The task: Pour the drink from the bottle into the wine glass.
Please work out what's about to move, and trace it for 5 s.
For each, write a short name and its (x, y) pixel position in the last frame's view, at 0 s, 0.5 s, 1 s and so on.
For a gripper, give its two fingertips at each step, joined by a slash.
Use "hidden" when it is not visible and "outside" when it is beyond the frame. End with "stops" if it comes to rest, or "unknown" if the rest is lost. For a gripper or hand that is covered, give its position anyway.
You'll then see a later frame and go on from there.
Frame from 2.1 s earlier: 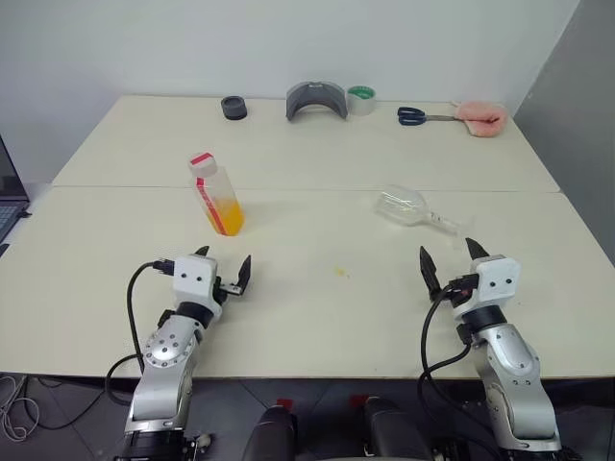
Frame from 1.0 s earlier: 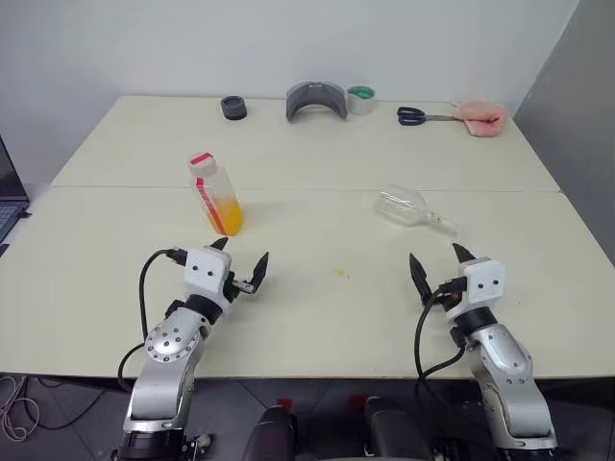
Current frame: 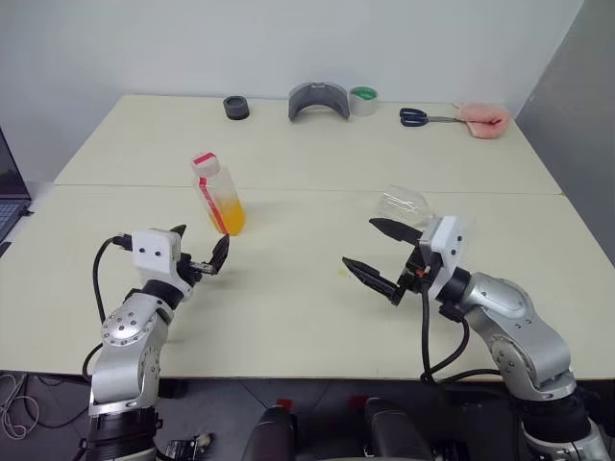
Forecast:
clear bottle of orange drink: (217, 197) (217, 197) (217, 197) (217, 197) (217, 197) (217, 197) (219, 197) (256, 206) (320, 222) (360, 234) (362, 235)
white cap with red stripe: (204, 163) (204, 163) (204, 163) (204, 163) (204, 163) (204, 163) (209, 163) (245, 173) (317, 188) (363, 202) (368, 206)
left gripper: (185, 225)/(229, 233) (191, 210)/(232, 220) (195, 196)/(236, 205) (198, 185)/(240, 193) (201, 174)/(243, 181) (201, 173)/(242, 179) (205, 173)/(234, 176) (243, 181)/(272, 186) (322, 197)/(342, 208) (371, 212)/(386, 229) (373, 217)/(386, 235)
right gripper: (342, 257)/(369, 220) (332, 270)/(354, 227) (333, 266)/(356, 223) (334, 264)/(357, 221) (335, 261)/(358, 219) (336, 260)/(359, 219) (336, 260)/(360, 219) (344, 257)/(368, 219) (358, 247)/(389, 211) (356, 227)/(390, 194) (345, 207)/(378, 177)

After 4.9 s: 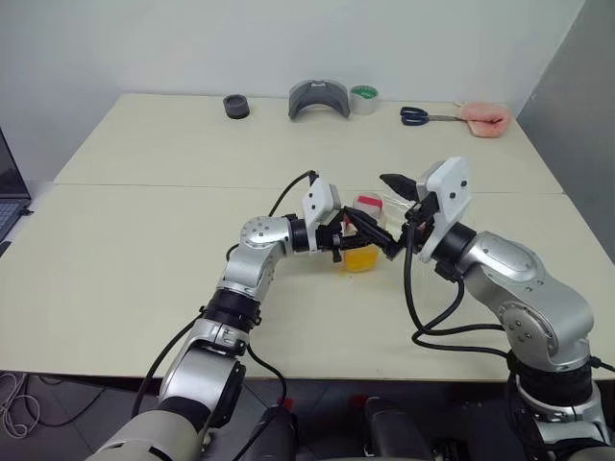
right gripper: (344, 206)/(380, 176) (347, 207)/(374, 184) (357, 223)/(367, 198) (362, 226)/(384, 187) (353, 219)/(392, 187) (347, 206)/(381, 186) (346, 204)/(372, 188) (342, 208)/(373, 187) (338, 213)/(375, 186) (339, 211)/(377, 184) (342, 210)/(369, 189)

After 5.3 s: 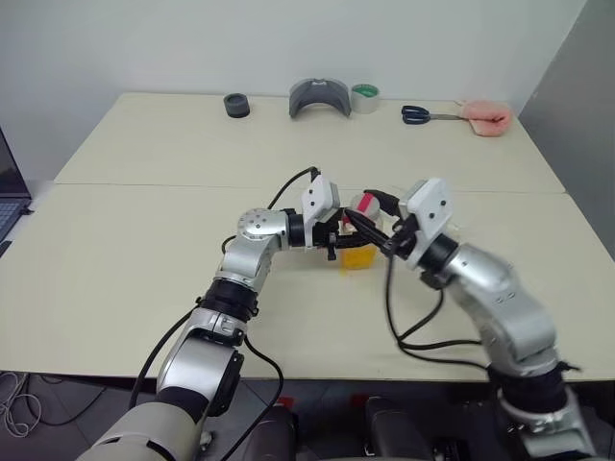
clear bottle of orange drink: (360, 234) (354, 229) stops
white cap with red stripe: (364, 206) (358, 200) (356, 195) stops
left gripper: (373, 217)/(384, 236) (368, 210)/(379, 230) stops
right gripper: (344, 209)/(364, 191) (350, 230)/(369, 191) (341, 216)/(371, 176) (339, 197)/(376, 161) (342, 196)/(381, 160) (348, 198)/(386, 161) (358, 200)/(396, 163) (349, 204)/(383, 164) (337, 202)/(371, 163) (340, 197)/(377, 161) (344, 197)/(381, 161)

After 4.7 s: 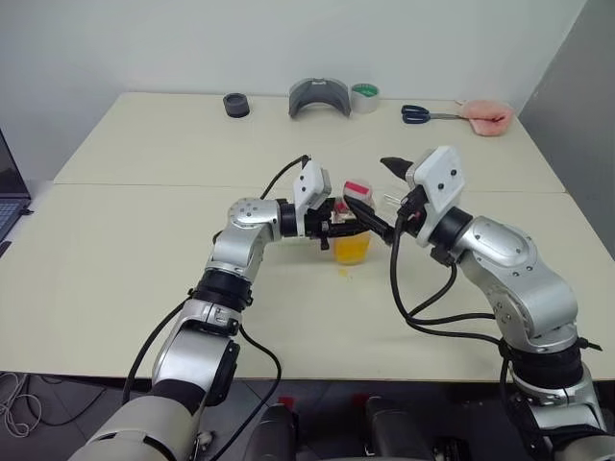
clear bottle of orange drink: (354, 226) (354, 228) (352, 226) (351, 225) (351, 225) (352, 225) (356, 226) (357, 226) (357, 227) (357, 229) (341, 223)
white cap with red stripe: (357, 193) (357, 195) (355, 195) (355, 193) (355, 193) (355, 193) (358, 192) (358, 192) (358, 193) (361, 180) (435, 239)
left gripper: (366, 206)/(378, 225) (366, 207)/(378, 227) (364, 206)/(376, 225) (363, 205)/(375, 224) (363, 205)/(375, 224) (364, 205)/(376, 224) (368, 205)/(380, 224) (368, 205)/(380, 224) (369, 206)/(381, 226) (369, 208)/(381, 228) (353, 202)/(366, 219)
right gripper: (343, 195)/(380, 159) (345, 199)/(381, 162) (348, 201)/(385, 164) (350, 201)/(387, 165) (348, 205)/(383, 169) (348, 210)/(382, 172) (351, 209)/(384, 172) (345, 204)/(374, 171) (343, 196)/(361, 176) (345, 183)/(361, 162) (421, 237)/(440, 225)

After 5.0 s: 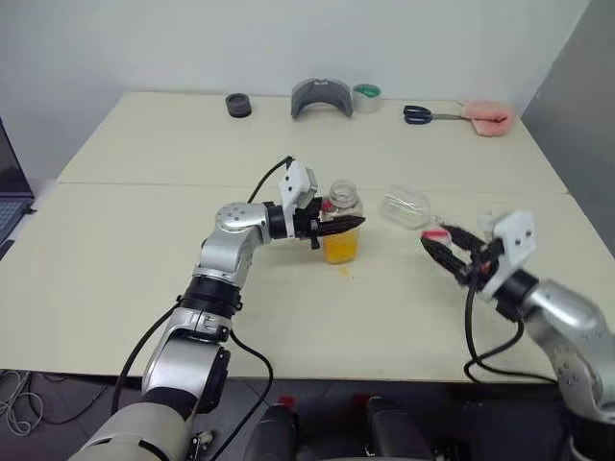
clear bottle of orange drink: (341, 223) (310, 198) (255, 180) (205, 190) (202, 191) stops
white cap with red stripe: (435, 239) (455, 278) (451, 282) hidden hidden hidden (460, 286) hidden hidden hidden hidden
left gripper: (353, 202)/(366, 219) (313, 178)/(333, 190) (244, 160)/(273, 165) (189, 166)/(220, 170) (186, 176)/(222, 181) (185, 197)/(231, 205) (187, 219)/(230, 226) (260, 232)/(292, 257) (289, 227)/(314, 261) (307, 230)/(327, 268) (325, 233)/(341, 275)
right gripper: (421, 237)/(440, 225) (426, 268)/(453, 252) (368, 253)/(397, 222) (285, 234)/(311, 200) (285, 240)/(310, 205) (292, 252)/(316, 218) (306, 277)/(331, 242) (366, 256)/(397, 223) (395, 244)/(419, 215) (411, 233)/(425, 211) (427, 221)/(431, 206)

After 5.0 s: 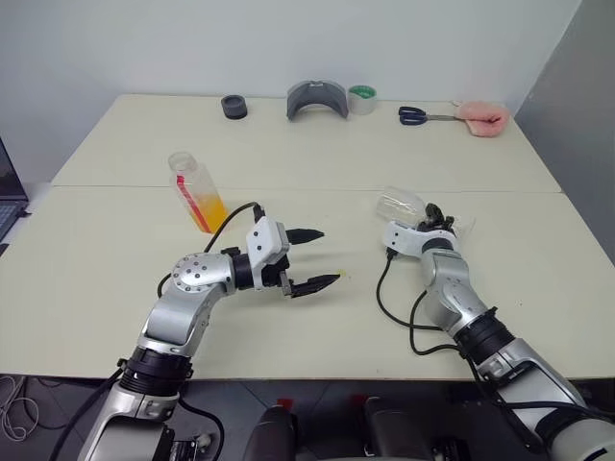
clear wine glass: (417, 211) (394, 194) (357, 171) (379, 201) (350, 200) (318, 200) (301, 201) (302, 201) (304, 201) (309, 201) (310, 201)
left gripper: (325, 233)/(341, 275) (323, 230)/(342, 270) (286, 222)/(307, 252) (283, 233)/(303, 264) (267, 225)/(291, 255) (251, 214)/(279, 244) (239, 209)/(271, 237) (234, 208)/(268, 234) (229, 212)/(264, 233) (188, 231)/(231, 240) (174, 223)/(217, 230)
right gripper: (427, 221)/(431, 206) (397, 207)/(406, 201) (353, 193)/(360, 190) (361, 217)/(371, 215) (335, 218)/(346, 215) (306, 219)/(316, 217) (291, 227)/(309, 219) (293, 243)/(317, 223) (332, 268)/(356, 243) (335, 302)/(351, 257) (332, 312)/(345, 260)

